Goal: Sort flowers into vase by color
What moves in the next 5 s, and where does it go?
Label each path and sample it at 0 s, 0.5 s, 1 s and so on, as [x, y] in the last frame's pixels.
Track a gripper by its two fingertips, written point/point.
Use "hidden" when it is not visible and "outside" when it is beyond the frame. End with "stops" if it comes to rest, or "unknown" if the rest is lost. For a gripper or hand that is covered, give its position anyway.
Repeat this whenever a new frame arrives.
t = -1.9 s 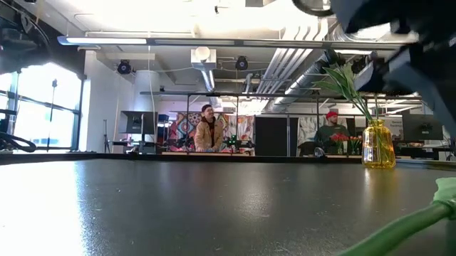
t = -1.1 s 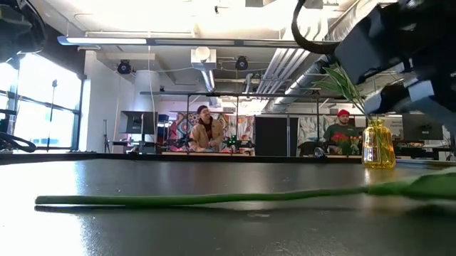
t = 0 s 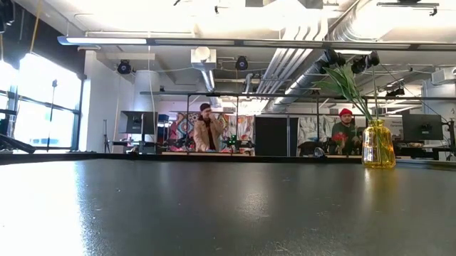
artificial flower with green stem: [177, 2] [158, 7] [167, 9] [164, 9] [155, 14] [138, 17] [126, 12] [118, 7] hidden hidden hidden

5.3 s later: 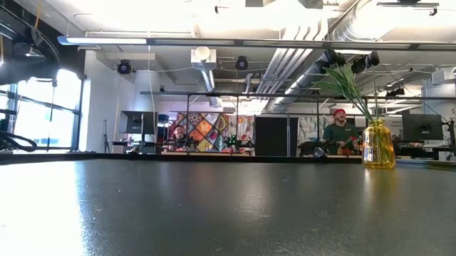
left gripper: outside outside outside outside outside outside outside outside outside [83, 7]/[107, 0] [95, 25]/[124, 0]

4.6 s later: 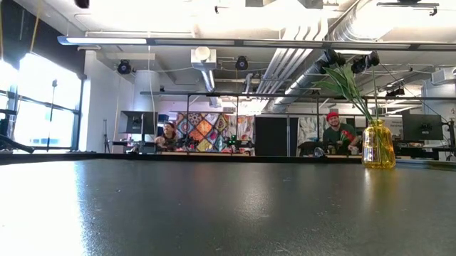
left gripper: [83, 7]/[107, 0] [98, 30]/[128, 0] [98, 46]/[138, 18] [92, 79]/[132, 48] [93, 84]/[131, 58] [93, 91]/[132, 68] [94, 90]/[131, 66] [92, 86]/[128, 60] [86, 86]/[120, 58] [85, 84]/[116, 56] [85, 83]/[115, 55]
right gripper: outside outside [390, 34]/[367, 0] [395, 58]/[363, 21] [391, 63]/[363, 26] [387, 67]/[363, 31] [387, 66]/[363, 26] [382, 80]/[355, 45] [381, 79]/[357, 42] [380, 77]/[359, 37] [380, 70]/[361, 28]

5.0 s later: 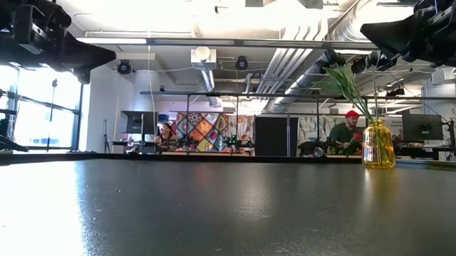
left gripper: [85, 83]/[115, 55] [88, 82]/[108, 50] [87, 84]/[110, 53] stops
right gripper: [380, 70]/[361, 28] [380, 68]/[365, 25] [378, 75]/[363, 36] [378, 77]/[363, 39] stops

